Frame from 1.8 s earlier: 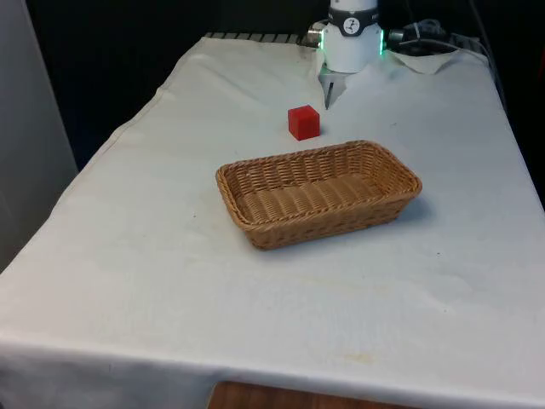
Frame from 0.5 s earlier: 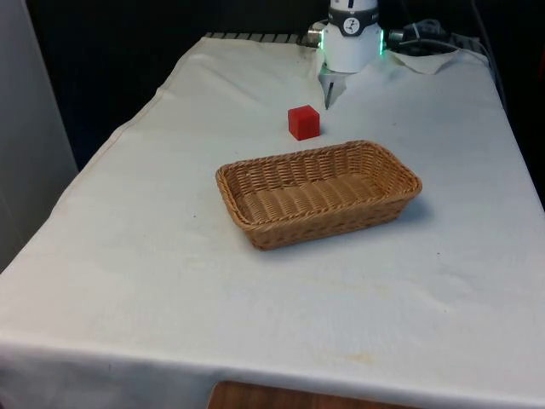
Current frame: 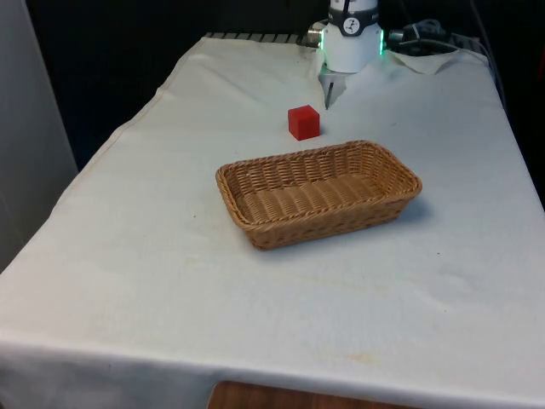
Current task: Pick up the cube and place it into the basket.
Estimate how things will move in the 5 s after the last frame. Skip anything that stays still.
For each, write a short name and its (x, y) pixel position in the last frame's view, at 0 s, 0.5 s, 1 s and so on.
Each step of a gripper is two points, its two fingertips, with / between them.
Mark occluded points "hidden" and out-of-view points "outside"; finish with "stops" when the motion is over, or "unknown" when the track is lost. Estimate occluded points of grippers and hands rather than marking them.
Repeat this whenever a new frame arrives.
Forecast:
red cube: (304, 123) (304, 123) (304, 123) (304, 123) (304, 123) (304, 123) (304, 123) (304, 123) (304, 122) (304, 118) (299, 100)
black two-finger gripper: (293, 2)/(345, 16) (290, 15)/(342, 29) (287, 36)/(339, 45) (284, 57)/(334, 65) (281, 78)/(329, 86) (282, 101)/(328, 107) (282, 113)/(327, 119) (281, 118)/(325, 125) (285, 118)/(321, 124) (288, 112)/(317, 117) (284, 93)/(313, 98)

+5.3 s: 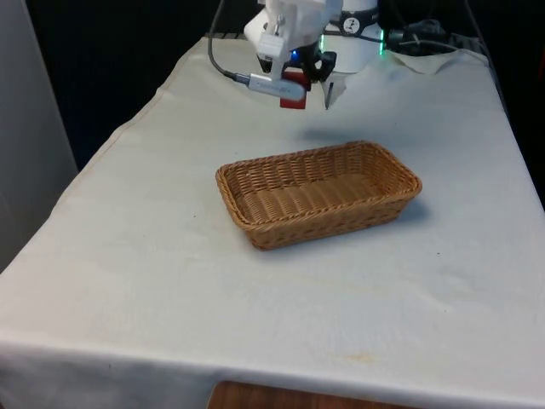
red cube: (294, 90) (290, 83) (290, 95) (288, 102) (284, 102) (280, 106) (279, 118) (281, 136) (289, 153) (295, 169) (302, 186)
black two-finger gripper: (278, 85)/(308, 89) (275, 78)/(306, 84) (274, 92)/(306, 96) (272, 100)/(306, 103) (269, 101)/(302, 104) (264, 104)/(299, 108) (262, 116)/(298, 121) (265, 134)/(302, 139) (273, 154)/(309, 158) (280, 169)/(316, 173) (284, 180)/(323, 186)

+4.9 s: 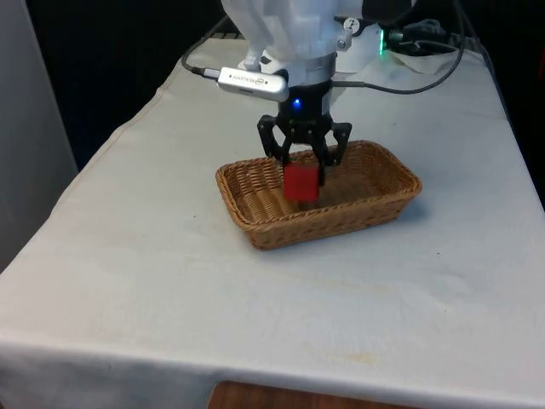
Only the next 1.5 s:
red cube: (301, 182) (303, 200) stops
black two-finger gripper: (284, 180)/(322, 185) (282, 181)/(330, 188) (277, 179)/(334, 186) (276, 147)/(336, 153)

